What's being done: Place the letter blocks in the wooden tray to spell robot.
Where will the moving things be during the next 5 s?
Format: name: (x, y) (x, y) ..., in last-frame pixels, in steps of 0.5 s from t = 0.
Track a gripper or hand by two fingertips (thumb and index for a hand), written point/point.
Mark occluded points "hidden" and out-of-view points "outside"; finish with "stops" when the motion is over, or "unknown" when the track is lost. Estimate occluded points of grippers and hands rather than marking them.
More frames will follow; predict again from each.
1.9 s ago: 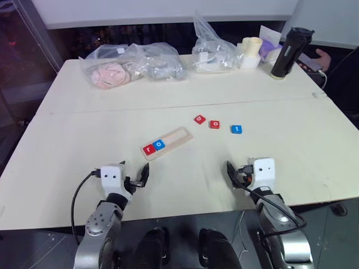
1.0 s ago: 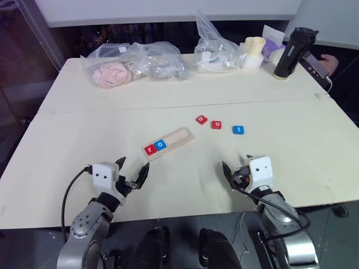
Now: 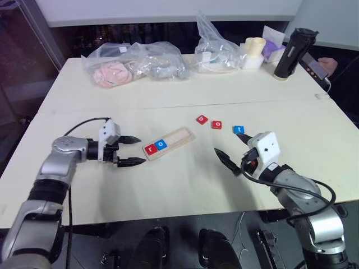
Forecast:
wooden tray: (169, 143) (169, 143) (170, 142) (171, 143) (176, 147) (193, 162) (208, 174) (203, 174) (199, 174) stops
red letter r block: (151, 149) (152, 148) (153, 148) (154, 149) (158, 152) (173, 163) (185, 171) (180, 172) (177, 173) stops
blue letter o block: (160, 145) (161, 144) (162, 143) (164, 145) (167, 148) (183, 161) (196, 171) (191, 172) (188, 172) stops
red letter b block: (202, 119) (202, 119) (203, 119) (203, 120) (203, 120) (203, 120) (203, 120) (198, 120) (194, 119) (194, 119) hidden
red letter o block: (217, 125) (217, 125) (217, 124) (217, 125) (218, 125) (218, 125) (218, 125) (213, 124) (209, 123) hidden hidden
blue letter t block: (238, 129) (238, 129) (238, 129) (239, 130) (240, 130) (240, 130) (240, 130) (234, 129) (230, 128) hidden (229, 127)
smartphone with cable: (314, 67) (313, 68) (312, 69) (312, 70) (313, 70) (313, 70) (314, 69) (308, 68) (303, 66) (302, 66) (301, 63)
left gripper: (141, 140)/(146, 160) (146, 141)/(151, 160) (150, 141)/(156, 160) (151, 143)/(158, 160) (156, 146)/(163, 163) (172, 156)/(175, 175) (185, 164)/(185, 184) (166, 162)/(167, 184) (151, 155)/(156, 177) (148, 136)/(160, 152) (146, 137)/(159, 152)
right gripper: (214, 148)/(236, 133) (214, 149)/(236, 135) (213, 149)/(236, 135) (215, 148)/(238, 134) (216, 148)/(239, 134) (219, 147)/(242, 133) (221, 147)/(245, 133) (215, 139)/(238, 126) (205, 128)/(227, 115) (180, 116)/(203, 108) (176, 116)/(200, 110)
human hand: (318, 59)/(309, 69) (317, 63)/(309, 70) (316, 65)/(309, 72) (317, 63)/(308, 72) (317, 62)/(308, 72) (318, 64)/(309, 72) (318, 65)/(309, 72) (311, 63)/(304, 70) (305, 60)/(300, 68) stops

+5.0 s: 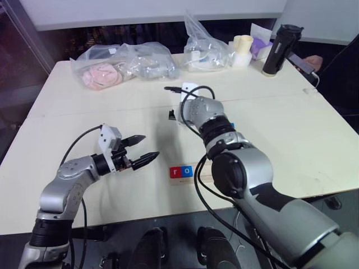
red letter b block: hidden hidden hidden hidden (188, 118) (189, 118) (189, 118) (189, 120) (196, 129) (208, 156) (202, 166)
left gripper: (146, 137)/(159, 152) (146, 136)/(161, 151) (147, 136)/(162, 151) (151, 138)/(165, 153) (154, 138)/(169, 154) (154, 139)/(169, 155) (154, 140)/(169, 155) (154, 139)/(169, 154) (157, 138)/(172, 154) (162, 138)/(175, 156) (163, 153)/(172, 177)
right gripper: (176, 116)/(200, 110) (180, 117)/(202, 109) (178, 115)/(200, 107) (172, 120)/(193, 110) (176, 124)/(191, 111) (180, 124)/(194, 112) (181, 125)/(193, 113) (188, 124)/(194, 116) (198, 135)/(202, 125) (213, 162)/(212, 149) (207, 172)/(206, 159)

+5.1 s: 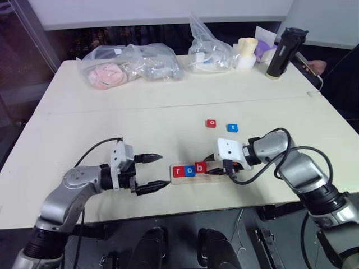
red letter o block: (211, 123) (211, 123) (211, 123) (211, 123) (211, 123) (210, 123) (210, 122) (206, 122) (210, 120) (238, 126) (249, 164)
smartphone with cable: (306, 64) (305, 66) (305, 66) (305, 66) (305, 66) (303, 66) (306, 64) (298, 62) stops
left gripper: (163, 157)/(171, 182) (162, 157)/(167, 186) (163, 150)/(169, 177) (164, 148)/(171, 175) (165, 146)/(173, 173) (165, 146)/(172, 173) (164, 146)/(172, 172) (164, 146)/(174, 171) (166, 146)/(175, 171) (169, 147)/(176, 173) (171, 146)/(177, 171)
right gripper: (205, 173)/(204, 160) (204, 175)/(203, 162) (205, 175)/(204, 162) (205, 176)/(204, 163) (205, 176)/(204, 164) (205, 175)/(202, 151) (199, 123)/(218, 114) (198, 123)/(215, 118) (206, 122)/(217, 119) (232, 129)/(244, 125) (244, 166)/(255, 157)
human hand: (308, 62)/(303, 67) (306, 59)/(301, 69) (307, 61)/(301, 69) (307, 60)/(301, 69) (307, 60)/(301, 69) (306, 61)/(300, 68) (310, 59)/(302, 68) (303, 55)/(296, 66) (302, 55)/(295, 66) (302, 57)/(296, 66) (303, 58)/(297, 66)

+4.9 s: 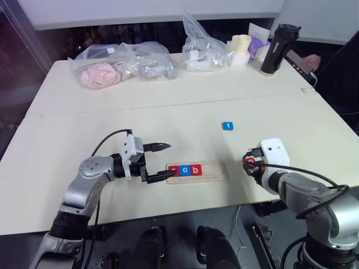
red letter o block: (250, 163) (246, 170) (248, 170) (252, 172) (251, 172) (247, 171) (226, 164) (215, 169) stops
blue letter t block: (228, 126) (229, 126) (231, 127) (235, 128) stops
smartphone with cable: (299, 63) (301, 62) (301, 64) (308, 68) (306, 66) (303, 66) (306, 67) stops
left gripper: (171, 146)/(177, 171) (171, 146)/(177, 171) (171, 145)/(178, 170) (168, 146)/(176, 172) (169, 145)/(176, 171) (169, 145)/(177, 170) (171, 144)/(179, 169) (171, 144)/(179, 169) (170, 152)/(175, 180) stops
right gripper: (245, 166)/(256, 160) (240, 165)/(252, 147) (257, 174)/(259, 147) (256, 185)/(251, 159) (254, 184)/(247, 160) (249, 179)/(245, 165) (228, 171)/(225, 159) (217, 175)/(214, 163) (216, 176)/(214, 163) (215, 182)/(212, 156) (214, 177)/(211, 151)
human hand: (303, 58)/(296, 66) (303, 58)/(298, 66) (305, 57)/(298, 67) (310, 63)/(305, 70) (307, 60)/(303, 69) (307, 61)/(300, 69) (307, 61)/(302, 70) (309, 58)/(302, 69) (307, 61)/(302, 69) (308, 58)/(302, 69) (309, 57)/(302, 69)

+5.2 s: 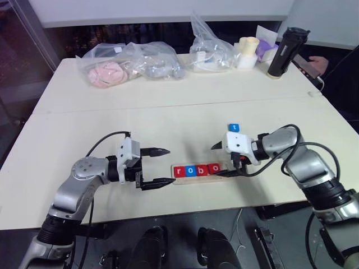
blue letter t block: (234, 128) (233, 127) (235, 126) (236, 130) (243, 146) (243, 161) (244, 165) (247, 166) (246, 165) (239, 164) (229, 167)
smartphone with cable: (306, 67) (305, 65) (303, 64) (299, 62) (300, 63) (300, 63) (302, 64) (305, 65) stops
right gripper: (214, 174)/(211, 149) (220, 131)/(236, 115) (229, 127)/(247, 120) (230, 132)/(242, 128) (238, 149)/(249, 144) (236, 163)/(250, 154) (236, 170)/(248, 153) (244, 181)/(247, 157) (244, 179)/(244, 158) (238, 171)/(237, 158) (229, 173)/(228, 160)
human hand: (309, 57)/(302, 69) (309, 56)/(301, 68) (307, 59)/(300, 67) (301, 59)/(297, 66) (303, 57)/(297, 67) (302, 56)/(296, 67) (304, 56)/(298, 67) (308, 58)/(301, 69) (308, 58)/(302, 69) (308, 59)/(302, 69) (310, 62)/(303, 69)

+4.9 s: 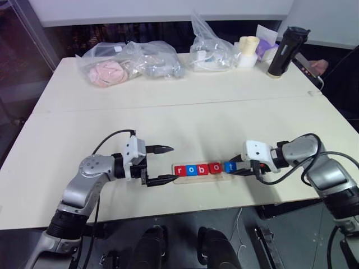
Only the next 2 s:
right gripper: (230, 173)/(229, 160) (226, 174)/(224, 161) (223, 175)/(222, 161) (223, 177)/(222, 155) (229, 168)/(229, 142)

